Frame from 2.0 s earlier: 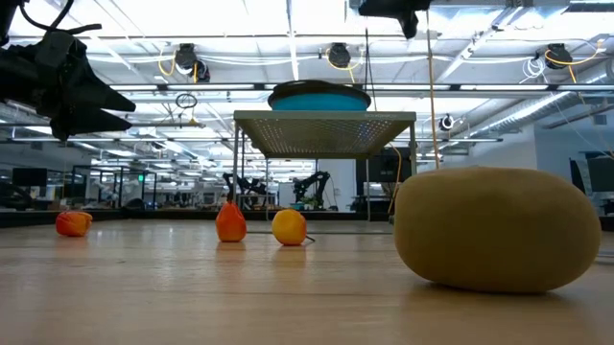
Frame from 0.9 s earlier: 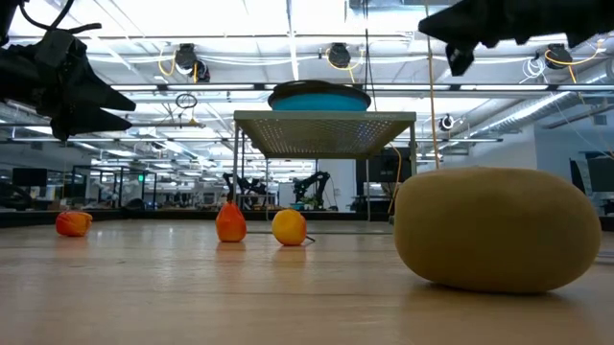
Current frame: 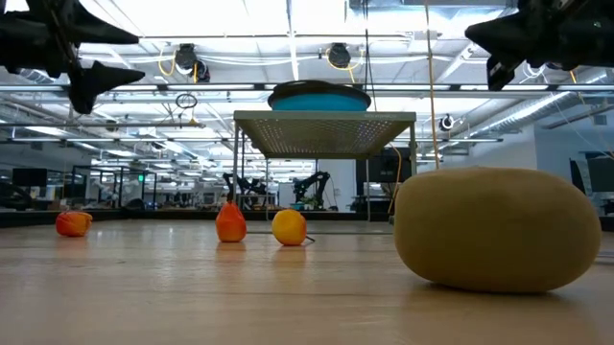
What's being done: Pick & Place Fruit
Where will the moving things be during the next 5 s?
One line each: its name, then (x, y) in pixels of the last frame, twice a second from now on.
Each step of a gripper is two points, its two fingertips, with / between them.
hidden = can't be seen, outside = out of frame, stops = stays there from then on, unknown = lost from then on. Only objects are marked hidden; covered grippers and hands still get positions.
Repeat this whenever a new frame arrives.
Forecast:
robot's left gripper: (146, 72)/(139, 38) (164, 57)/(161, 25) (163, 56)/(164, 24) (122, 91)/(125, 66) (113, 122)/(121, 108) (125, 123)/(133, 112) (120, 125)/(129, 113) (87, 160)/(69, 158) (82, 195)/(42, 199) (78, 224)/(36, 232) (91, 227)/(55, 238)
robot's right gripper: (466, 32)/(466, 32) (476, 27)/(476, 27) stops

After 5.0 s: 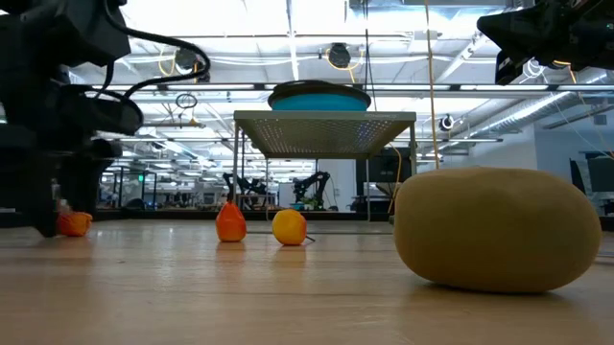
small red-orange fruit: (73, 223) (73, 223) (69, 224) (95, 179) (141, 103) (178, 46) (196, 39) (219, 34) (239, 22) (262, 17) (281, 15)
robot's left gripper: (91, 227)/(55, 238) (95, 229)/(58, 240) (81, 241)/(63, 245) (92, 209)/(81, 210) (160, 109)/(153, 104) (192, 47)/(187, 39) (214, 49)/(210, 45) (232, 39)/(227, 44) (249, 21)/(248, 25) (273, 25)/(277, 21) (291, 18)/(295, 11)

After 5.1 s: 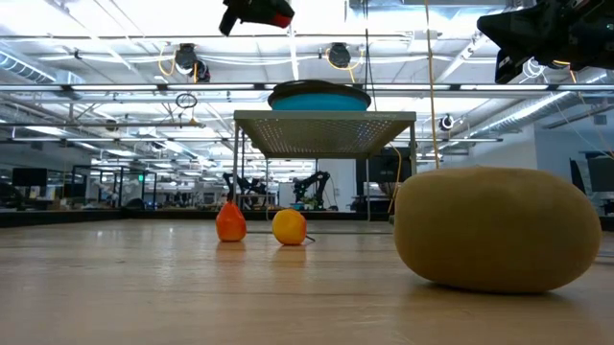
small red-orange fruit: (281, 18) (279, 39) (301, 53) hidden hidden hidden hidden hidden hidden hidden hidden
robot's left gripper: (290, 22)/(294, 16) (288, 44)/(292, 38) (310, 56)/(314, 51) (307, 86)/(312, 82) (299, 99)/(303, 96) (300, 112)/(304, 110) (299, 111)/(308, 108) (288, 73)/(300, 65) (270, 30)/(278, 14) (257, 6)/outside outside

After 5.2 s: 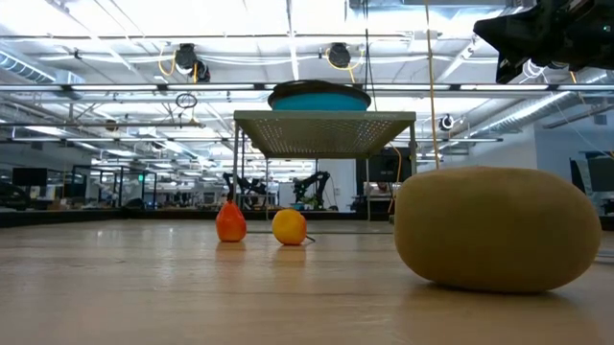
robot's left gripper: outside (223, 26)/outside (222, 78)/(231, 42) (215, 134)/(227, 111) (229, 139)/(249, 116) (230, 139)/(265, 122) (219, 162)/(264, 149) (202, 204)/(246, 199) (197, 220)/(237, 218) (202, 229)/(242, 225) (204, 228)/(242, 225)
robot's right gripper: (475, 28)/(475, 28) (474, 28)/(474, 28) (474, 34)/(474, 34) (473, 42)/(473, 42) (472, 57)/(472, 57) (472, 57)/(472, 57) (473, 69)/(473, 69) stops

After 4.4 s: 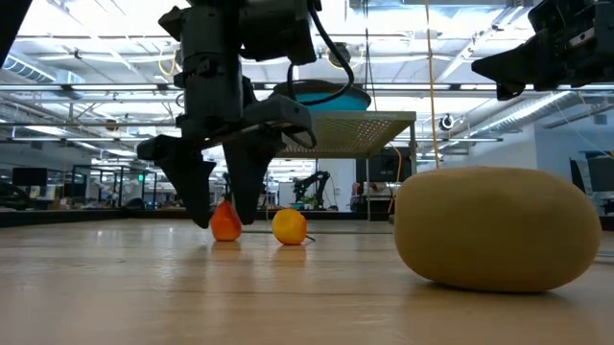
red-orange pear: (225, 222) (225, 222) (225, 222) (225, 222) (224, 215) (226, 166) (231, 71) (235, 44) (256, 43) (273, 34) hidden
robot's left gripper: (201, 229)/(242, 225) (203, 228)/(242, 225) (207, 231)/(244, 229) (210, 238)/(243, 236) (218, 237)/(233, 236) (225, 183)/(241, 175) (235, 83)/(250, 68) (235, 62)/(250, 46) (276, 49)/(282, 34) (291, 41)/(294, 34) (317, 2)/outside

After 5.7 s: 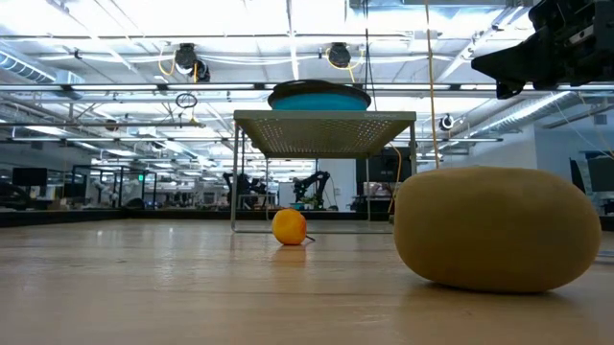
red-orange pear: hidden (325, 7) (325, 18) (321, 30) (314, 38) (308, 44) (304, 54) (309, 72) hidden hidden hidden
robot's left gripper: outside (328, 2)/outside (333, 26)/(338, 12) (327, 39)/(331, 26) (311, 36)/(317, 25) (305, 42)/(312, 33) (310, 61)/(317, 55) (312, 79)/(318, 75) (305, 86)/(311, 83) (303, 98)/(308, 95) (301, 99)/(311, 94)

